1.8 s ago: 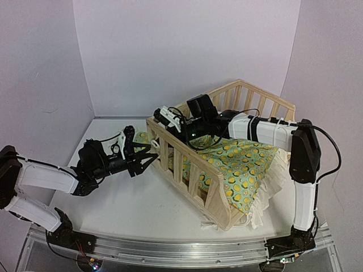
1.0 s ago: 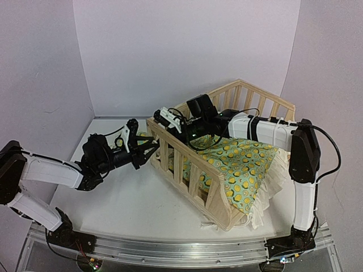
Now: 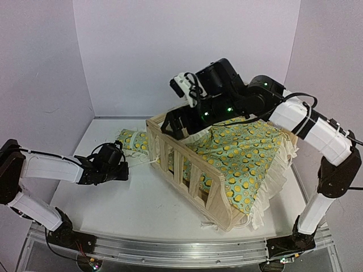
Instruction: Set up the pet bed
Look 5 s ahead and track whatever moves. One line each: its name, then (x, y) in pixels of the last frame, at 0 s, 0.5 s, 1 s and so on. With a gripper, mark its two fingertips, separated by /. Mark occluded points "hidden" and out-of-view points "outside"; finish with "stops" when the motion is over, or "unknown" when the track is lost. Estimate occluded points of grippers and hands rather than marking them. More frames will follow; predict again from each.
wooden pet bed frame: (218, 154) (218, 154) (219, 151) (221, 145) (224, 139) (228, 133) stops
lemon-print mattress with white ties: (229, 158) (229, 158) (231, 156) (228, 149) (228, 144) (228, 140) stops
robot's left gripper: (123, 169)/(124, 169) (120, 139)/(134, 142) (155, 128)/(157, 140) (171, 151)/(171, 157) (178, 153)/(180, 164) (145, 170)/(154, 179) (155, 188)/(164, 200) (163, 195)/(168, 202) (160, 187)/(161, 187) (156, 150)/(157, 150) (156, 149)/(156, 149)
robot's right gripper: (163, 130)/(187, 120) (182, 157)/(192, 149) (196, 163)/(199, 159) (225, 166)/(225, 161) (235, 155)/(238, 134) (215, 111)/(238, 97) (179, 157)/(200, 140) (218, 135)/(241, 123) (192, 176)/(209, 147) (160, 209)/(164, 193) (156, 189)/(163, 174)

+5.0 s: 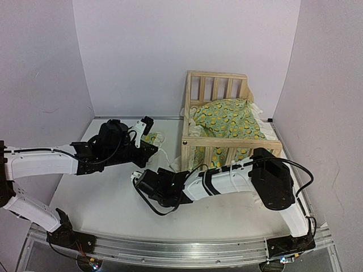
robot's left gripper: (156, 149)/(156, 149) (159, 145)/(159, 146) (159, 145)/(160, 146) (156, 153)/(156, 154) (151, 190)/(152, 190) (152, 192)/(152, 192) (153, 196)/(154, 196) (159, 177)/(168, 182) (155, 179)/(160, 181) (175, 178)/(176, 179) (179, 176)/(180, 178)
robot's right gripper: (157, 189)/(163, 173) (151, 192)/(162, 179) (152, 189)/(161, 183) (167, 202)/(167, 202) (160, 181)/(160, 181) (160, 180)/(160, 180) (170, 192)/(170, 192) (179, 201)/(179, 201) (183, 205)/(183, 205) stops

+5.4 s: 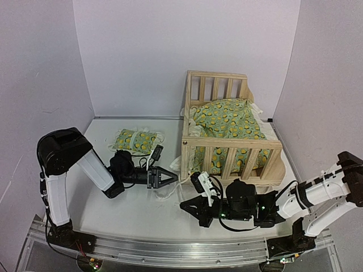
robot's left gripper: (177, 177)/(177, 178) (180, 176)/(180, 176) (173, 168)/(173, 168) (172, 166)/(172, 166) (171, 168)/(171, 168) (171, 168)/(171, 168) (172, 168)/(172, 168) (167, 166)/(169, 167) (152, 164)/(157, 171) (164, 162)/(165, 169) (166, 159)/(163, 169)
robot's right gripper: (181, 206)/(181, 206) (181, 205)/(181, 205) (183, 175)/(183, 175) (178, 170)/(178, 170) (177, 165)/(177, 165) (174, 167)/(174, 167) (174, 169)/(174, 169) (169, 161)/(169, 161) stops

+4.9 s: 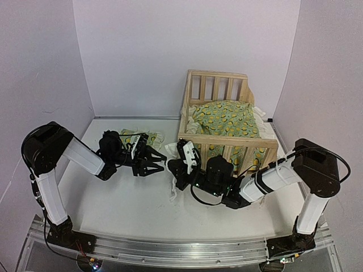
robot's left gripper: (166, 159)/(164, 168) (168, 163)/(167, 167) (166, 164)/(166, 164) (167, 163)/(167, 163) (168, 159)/(168, 159) (168, 159)/(168, 159) (168, 158)/(168, 158) (168, 153)/(168, 153) (158, 131)/(158, 131) (162, 150)/(162, 150) (148, 145)/(148, 145)
robot's right gripper: (167, 162)/(167, 162) (166, 162)/(166, 162) (168, 161)/(168, 161) (169, 167)/(181, 159) (163, 189)/(180, 181) (164, 185)/(182, 180) (171, 178)/(173, 178) (175, 182)/(175, 182) (178, 193)/(179, 193) (192, 203)/(192, 203) (210, 191)/(210, 191)

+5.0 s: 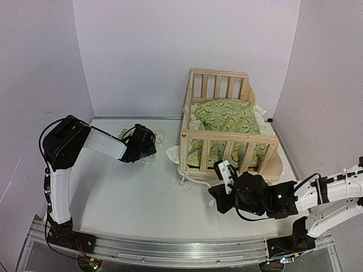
wooden pet bed frame: (227, 128) (227, 128) (227, 128) (227, 128) (227, 128) (227, 128) (227, 128) (222, 130) (193, 135) stops
lemon-print mattress with white ties: (227, 135) (227, 135) (227, 135) (227, 135) (227, 135) (227, 135) (227, 135) (223, 137) (203, 144) stops
robot's left gripper: (148, 148)/(148, 148) (161, 175)/(172, 182) (178, 174)/(188, 182) (174, 184)/(175, 184) (159, 172)/(160, 172) (141, 157)/(155, 159) (142, 146)/(154, 149) (136, 139)/(147, 142) (129, 149)/(139, 150) (135, 160)/(143, 165) (137, 160)/(143, 167)
robot's right gripper: (210, 191)/(210, 190) (204, 179)/(204, 179) (202, 179)/(203, 178) (203, 179)/(203, 179) (215, 179)/(219, 178) (240, 88)/(261, 89) (278, 142)/(296, 148) (272, 153)/(284, 160) (214, 167)/(229, 171) (231, 205)/(240, 204) (221, 208)/(229, 206)

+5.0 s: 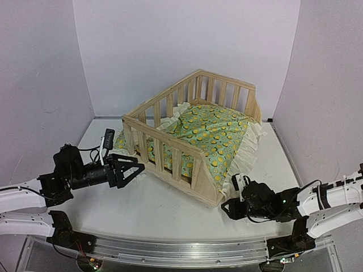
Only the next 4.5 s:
robot's left gripper: (137, 160)/(143, 166) (137, 160)/(143, 167) (140, 163)/(147, 169) (150, 164)/(157, 170) (161, 167)/(168, 171) (172, 167)/(180, 173) (180, 172)/(185, 177) (185, 173)/(189, 178) (175, 173)/(182, 181) (179, 170)/(182, 172)
robot's right gripper: (222, 206)/(229, 205) (223, 203)/(229, 202) (221, 211)/(222, 210) (225, 177)/(225, 177) (203, 145)/(203, 145) (187, 152)/(187, 153) (188, 151)/(188, 151) (183, 155)/(183, 155) (182, 159)/(182, 159) (182, 162)/(182, 161)

